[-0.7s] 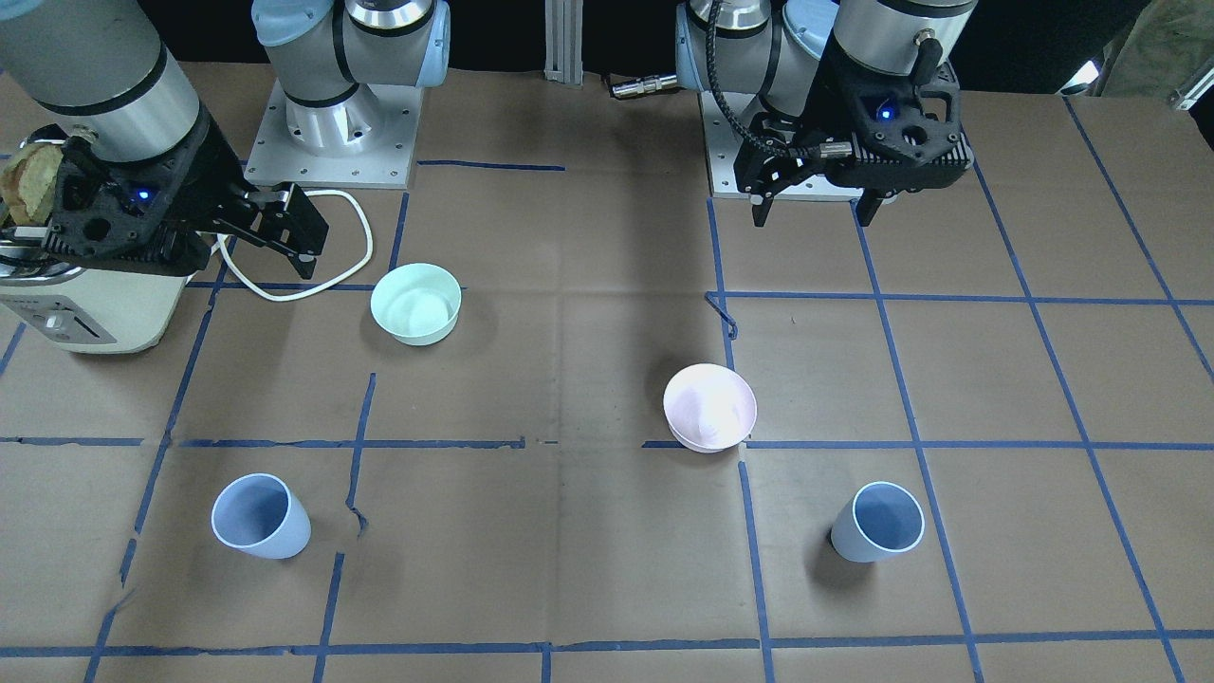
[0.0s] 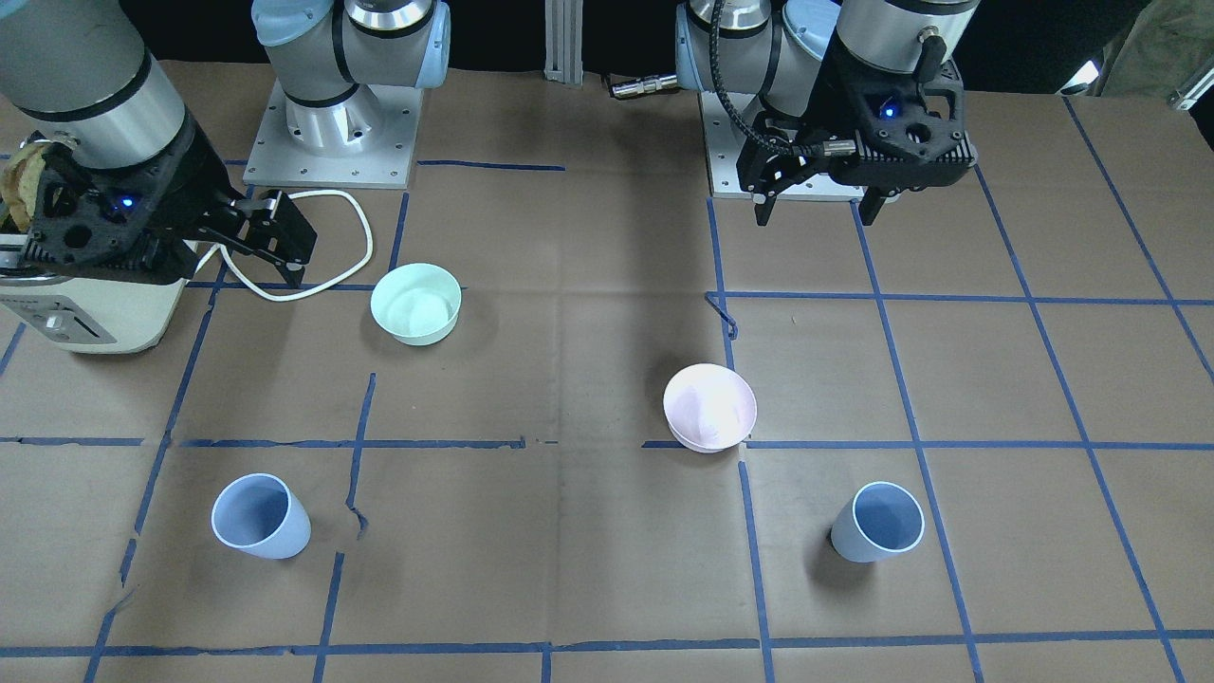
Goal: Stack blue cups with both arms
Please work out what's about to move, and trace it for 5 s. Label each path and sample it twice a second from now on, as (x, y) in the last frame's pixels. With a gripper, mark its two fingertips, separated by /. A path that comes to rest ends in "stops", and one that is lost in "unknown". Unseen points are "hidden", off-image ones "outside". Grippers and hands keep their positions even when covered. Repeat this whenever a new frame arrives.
blue cup: (262, 516) (262, 516) (262, 516) (262, 516) (262, 516) (262, 516) (262, 516) (247, 491) (207, 423) (181, 370) (191, 356)
blue cup: (878, 522) (878, 522) (878, 522) (878, 522) (878, 522) (878, 522) (878, 522) (832, 519) (704, 513) (601, 508) (563, 508)
robot's left gripper: (858, 220)/(763, 220) (870, 221)/(775, 221) (922, 260)/(826, 260) (926, 390)/(834, 387) (912, 471)/(830, 472) (892, 516)/(817, 517) (871, 525)/(824, 525) (830, 524)/(826, 524) (694, 506)/(691, 506) (554, 498)/(550, 498) (536, 491)/(512, 493)
robot's right gripper: (294, 284)/(197, 274) (190, 377)/(84, 370) (184, 448)/(80, 450) (235, 484)/(146, 487) (253, 492)/(170, 494) (259, 503)/(177, 506) (250, 510)/(193, 512) (218, 516)/(215, 516) (162, 483)/(158, 483) (129, 356)/(125, 356) (142, 342)/(138, 341)

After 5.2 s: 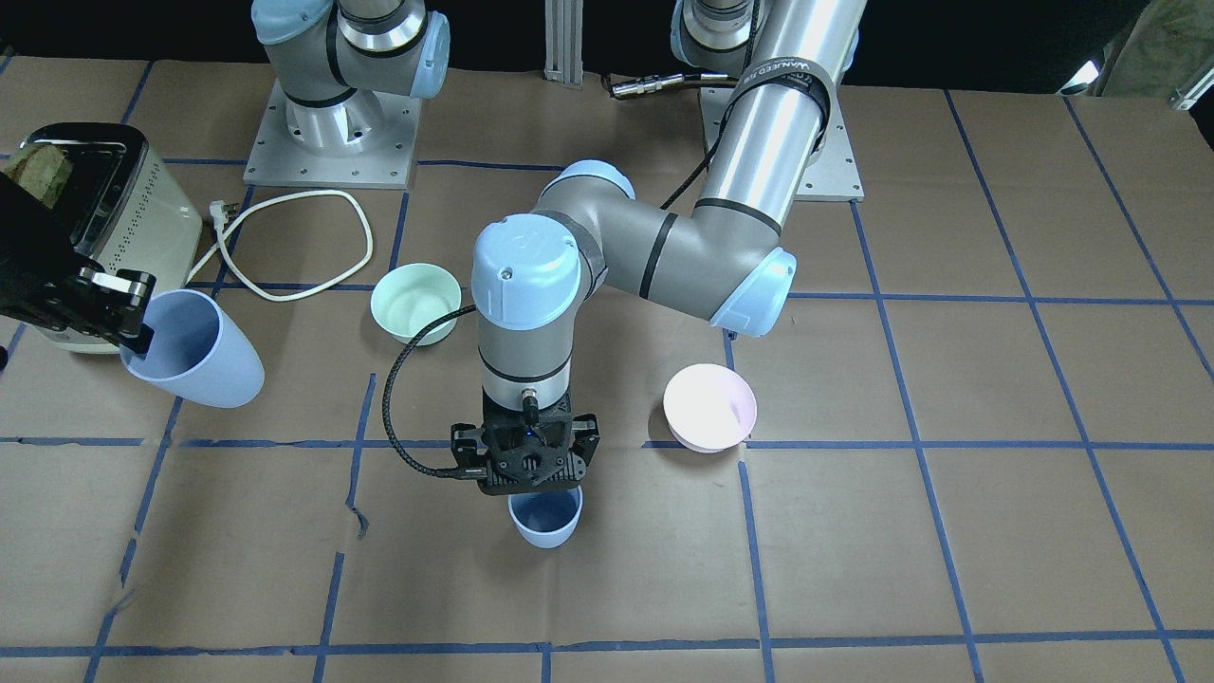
blue cup: (195, 349) (296, 377) (397, 406) (498, 434) (548, 454) (552, 471) (548, 488) stops
robot's left gripper: (552, 480)/(496, 485) (628, 403)/(539, 408) (815, 260)/(720, 258) (865, 235)/(771, 236) (863, 226)/(771, 227) stops
robot's right gripper: (145, 342)/(140, 342) (141, 350)/(137, 350) (209, 394)/(205, 393) (441, 427)/(436, 426) (513, 438)/(509, 437) (507, 471)/(503, 470) (509, 478)/(506, 477) (520, 484)/(490, 478) (473, 463)/(383, 447) (341, 322)/(241, 316) (308, 263)/(211, 255)

